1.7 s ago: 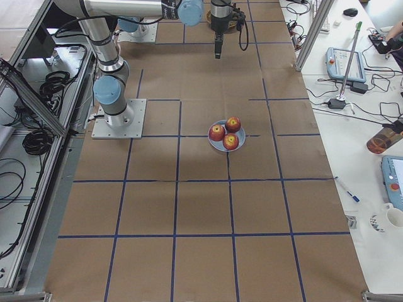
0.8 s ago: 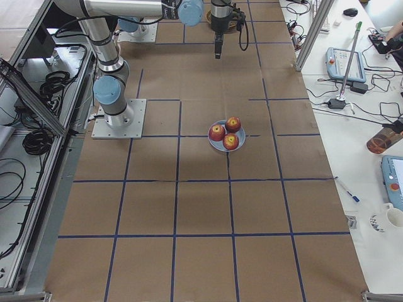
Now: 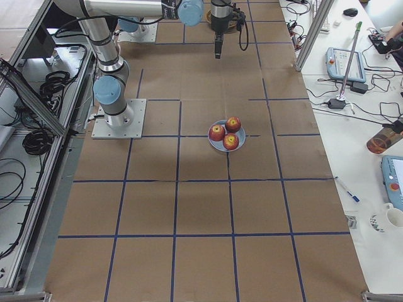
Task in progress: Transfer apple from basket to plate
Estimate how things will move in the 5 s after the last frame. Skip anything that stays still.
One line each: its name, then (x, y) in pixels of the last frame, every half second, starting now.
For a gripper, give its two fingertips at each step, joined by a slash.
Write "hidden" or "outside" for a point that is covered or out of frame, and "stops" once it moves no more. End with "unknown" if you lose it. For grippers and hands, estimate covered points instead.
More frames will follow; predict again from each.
robot's left gripper: outside outside/(202, 0) (219, 1)/(213, 7) (227, 10)/(220, 16) (229, 15)/(221, 21) (228, 18)/(221, 23) (227, 21)/(221, 26) (228, 19)/(224, 22) (227, 26)/(225, 31) (225, 49)/(224, 55) (225, 64)/(225, 70)

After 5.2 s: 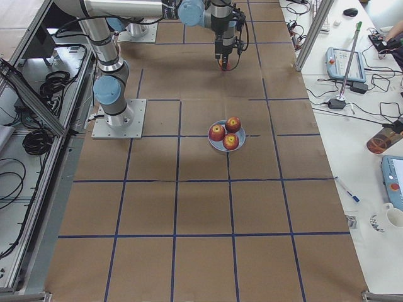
red-yellow apple: (225, 65) (225, 66) (225, 66) (225, 66) (225, 66) (225, 66) (225, 66) (225, 66) (225, 66) (229, 69) (233, 71)
robot's left gripper: (225, 65)/(224, 71) (226, 62)/(225, 70) (228, 33)/(227, 43) outside outside outside outside stops
robot's right gripper: (219, 46)/(218, 58) (219, 46)/(218, 58) (219, 46)/(218, 58) (219, 45)/(218, 58) (223, 40)/(222, 52) (225, 42)/(224, 51) (228, 54)/(228, 63) (228, 62)/(227, 71) (226, 65)/(226, 73) (229, 63)/(229, 69) (235, 64)/(235, 70)

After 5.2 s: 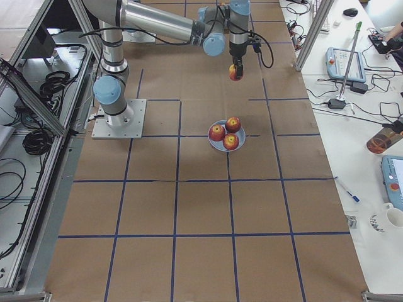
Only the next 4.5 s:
red-yellow apple: (235, 72) (230, 105) (229, 115) (229, 122) stops
robot's right gripper: (236, 73)/(237, 80) (230, 105)/(234, 113) (228, 120)/(231, 129) (228, 123)/(231, 132) (227, 124)/(231, 133) (228, 119)/(234, 133) (232, 96)/(237, 110) (221, 61)/(221, 74) (218, 47)/(217, 59) (219, 47)/(219, 60)

